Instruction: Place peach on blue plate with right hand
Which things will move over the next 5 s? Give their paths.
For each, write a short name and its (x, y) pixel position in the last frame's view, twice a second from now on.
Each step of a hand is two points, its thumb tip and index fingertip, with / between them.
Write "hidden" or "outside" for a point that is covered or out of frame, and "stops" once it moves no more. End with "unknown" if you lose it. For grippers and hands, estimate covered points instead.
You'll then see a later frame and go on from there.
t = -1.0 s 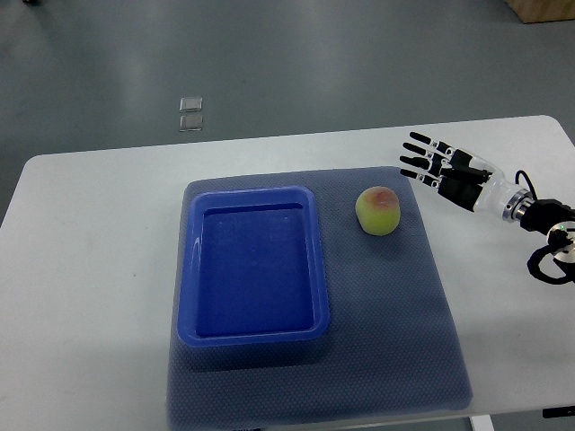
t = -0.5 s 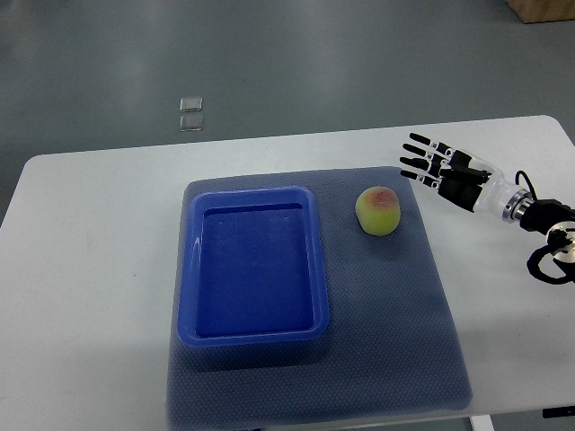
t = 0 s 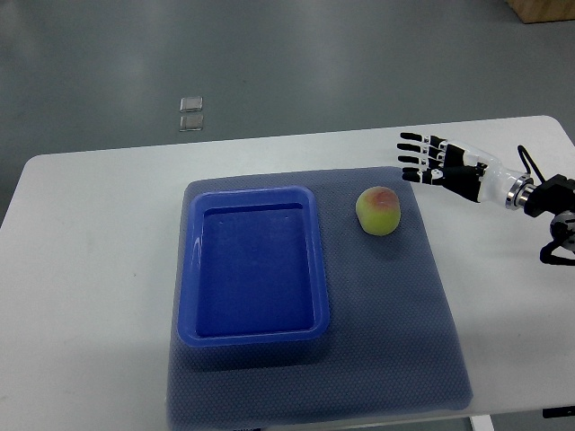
yellow-red peach: (378, 211) (378, 211) (378, 211) (379, 212) (378, 211) (373, 211) (313, 197) (252, 234) (255, 241) (257, 247) (252, 260)
right robot hand: (434, 181)/(402, 136) (392, 196)/(369, 143) (401, 226)/(362, 174) (401, 234)/(362, 185) (387, 236)/(354, 186) (376, 235)/(350, 196) (319, 223)/(289, 182) (263, 261)/(226, 222) (266, 268)/(229, 230) (271, 269)/(231, 229) (289, 233)/(251, 183)

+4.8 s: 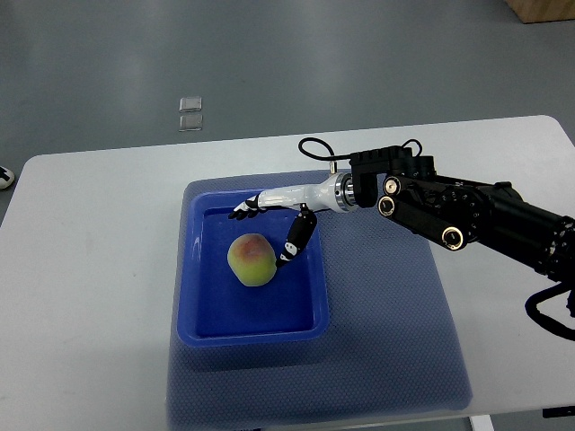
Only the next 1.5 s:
right robot hand: (278, 265)/(229, 216) (306, 184)/(283, 133) (409, 144)/(383, 114) (408, 155)/(377, 125)

